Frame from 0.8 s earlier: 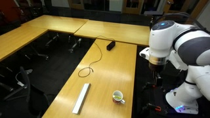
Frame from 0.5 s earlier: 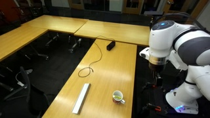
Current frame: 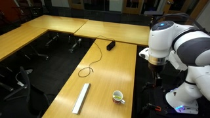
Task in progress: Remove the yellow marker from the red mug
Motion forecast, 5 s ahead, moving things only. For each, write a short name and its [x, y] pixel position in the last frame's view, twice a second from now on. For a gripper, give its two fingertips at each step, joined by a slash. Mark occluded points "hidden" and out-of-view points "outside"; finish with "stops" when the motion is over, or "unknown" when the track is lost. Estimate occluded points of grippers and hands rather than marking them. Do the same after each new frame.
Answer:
yellow marker: [117, 98] [117, 98] [117, 98] [117, 98] [117, 98] [117, 98] [118, 97] [120, 98] [123, 99] hidden hidden
gripper: [152, 74]/[155, 86] [136, 79]/[138, 90] [126, 86]/[129, 95] [119, 90]/[123, 98] [117, 93]/[120, 99] [116, 95]/[118, 99] [116, 96]/[117, 98] [119, 93]/[120, 95] [123, 100]/[124, 102] [122, 108]/[122, 110] [115, 107]/[116, 111]

